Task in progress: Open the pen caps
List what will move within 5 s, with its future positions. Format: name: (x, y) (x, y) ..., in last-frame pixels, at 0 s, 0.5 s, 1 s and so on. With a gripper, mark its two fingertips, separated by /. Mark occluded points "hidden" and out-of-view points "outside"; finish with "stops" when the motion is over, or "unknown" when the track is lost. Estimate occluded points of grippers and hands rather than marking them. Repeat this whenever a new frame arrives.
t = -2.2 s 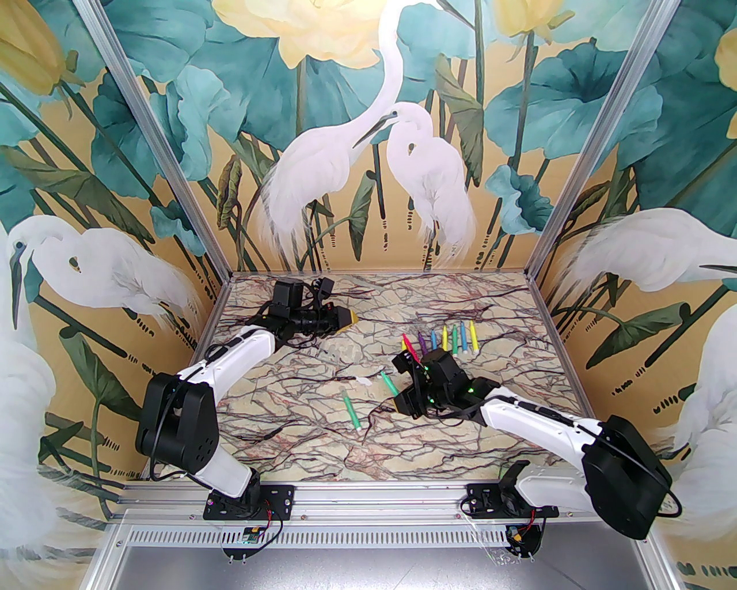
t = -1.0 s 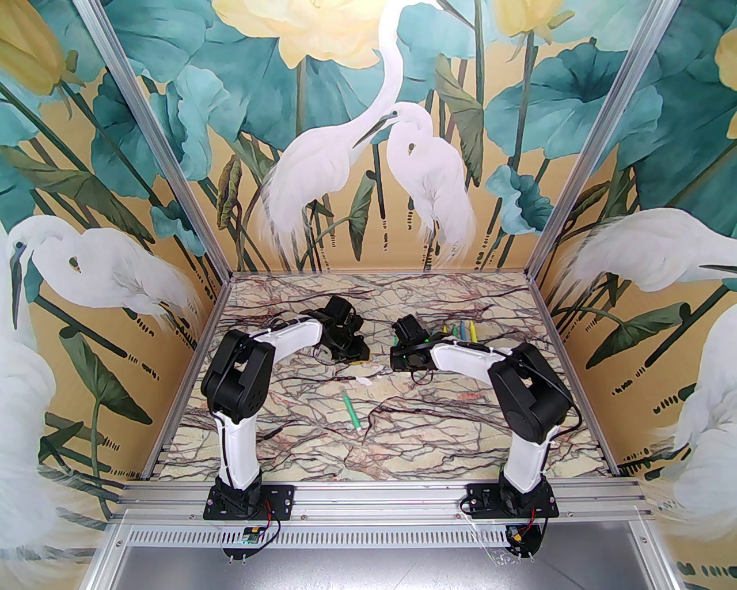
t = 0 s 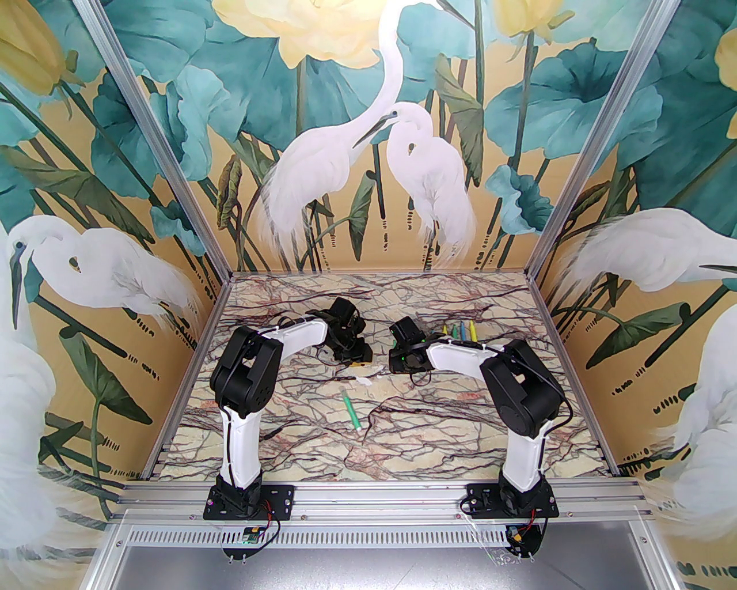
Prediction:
green highlighter pen: (351, 410) (351, 410) (351, 410) (351, 410) (351, 410) (351, 410) (351, 410) (355, 401) (361, 390) (363, 382) (361, 378)
clear pen cap: (343, 392) (343, 392) (343, 392) (343, 392) hidden hidden hidden hidden hidden (355, 363) (352, 358)
left gripper: (357, 364)/(371, 360) (353, 360)/(367, 354) (333, 356)/(341, 347) (309, 363)/(315, 351) (306, 362)/(311, 350) (303, 361)/(308, 348) (305, 358)/(309, 345) (311, 356)/(315, 344) (318, 356)/(322, 344) (327, 355)/(331, 343) (339, 355)/(342, 343)
right gripper: (393, 363)/(405, 360) (390, 363)/(404, 360) (377, 368)/(391, 364) (346, 391)/(359, 385) (345, 403)/(360, 396) (343, 415)/(361, 408) (347, 415)/(358, 411) (352, 406)/(361, 403) (358, 395)/(366, 391) (361, 387)/(368, 384) (360, 384)/(366, 380)

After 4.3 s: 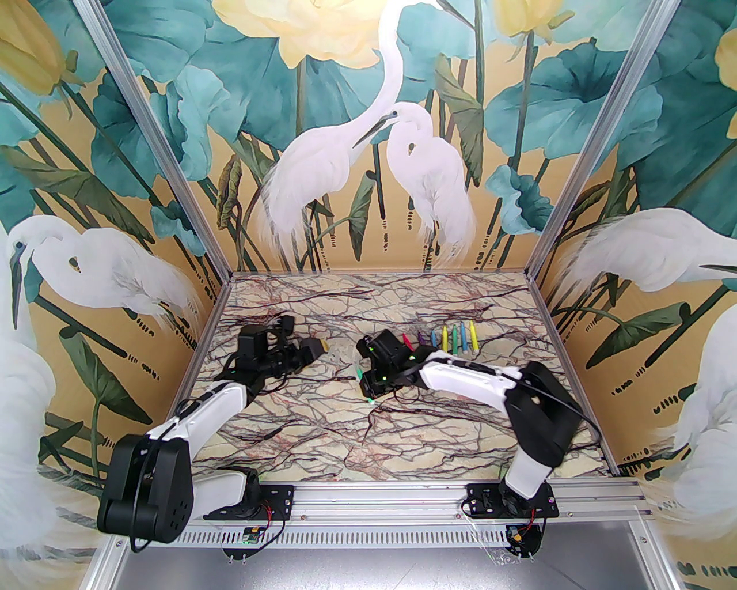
green highlighter pen: (364, 384) (362, 380) (359, 376) (359, 374) (360, 374) (360, 373) (360, 372) (367, 376) (371, 374) (384, 372) (400, 370)
clear pen cap: (356, 365) (353, 360) (350, 355) (350, 353) (351, 353) (351, 352) (351, 350) (355, 353) (357, 353) (353, 345) (349, 335)
left gripper: (322, 355)/(326, 343) (334, 355)/(337, 343) (346, 355)/(349, 343) (352, 355)/(354, 344) (353, 355)/(354, 344) (354, 353)/(355, 345) (354, 351)/(355, 346) (358, 353)/(359, 349) (360, 352)/(361, 347) (355, 344)/(357, 340) (348, 335)/(351, 331)
right gripper: (362, 388)/(368, 385) (360, 385)/(367, 382) (359, 382)/(366, 378) (358, 380)/(365, 376) (357, 379)/(365, 376) (357, 378)/(365, 375) (357, 377)/(365, 373) (363, 380)/(371, 375) (368, 379)/(375, 375) (381, 379)/(388, 376) (396, 379)/(404, 377)

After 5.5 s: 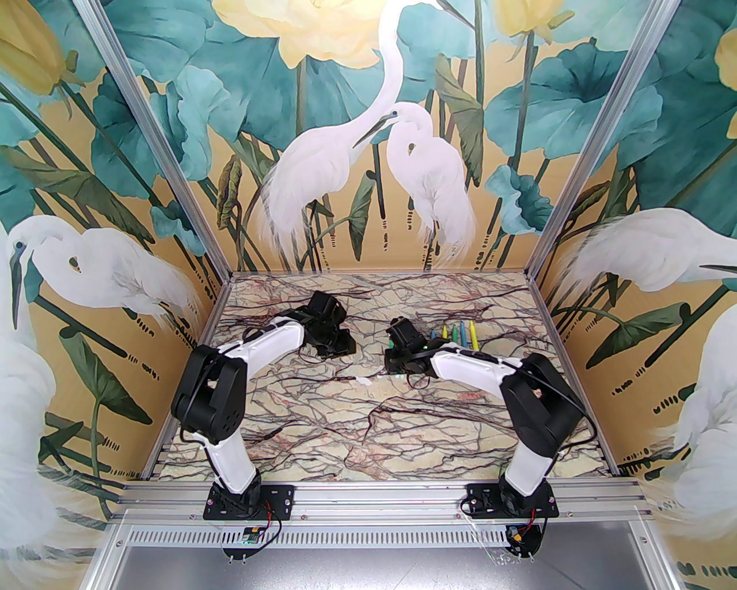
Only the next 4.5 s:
left gripper: (351, 353)/(356, 349) (359, 358)/(364, 355) (364, 363)/(369, 360) (360, 365)/(372, 361) (360, 359)/(374, 353) (343, 355)/(352, 345) (320, 351)/(324, 338) (309, 351)/(312, 337) (298, 350)/(300, 336) (289, 349)/(290, 335)
right gripper: (388, 364)/(396, 362) (388, 368)/(396, 366) (388, 371)/(396, 368) (385, 371)/(399, 368) (385, 370)/(400, 367) (388, 358)/(401, 352) (393, 343)/(403, 334) (421, 346)/(429, 336) (449, 349)/(456, 337) (471, 351)/(477, 339)

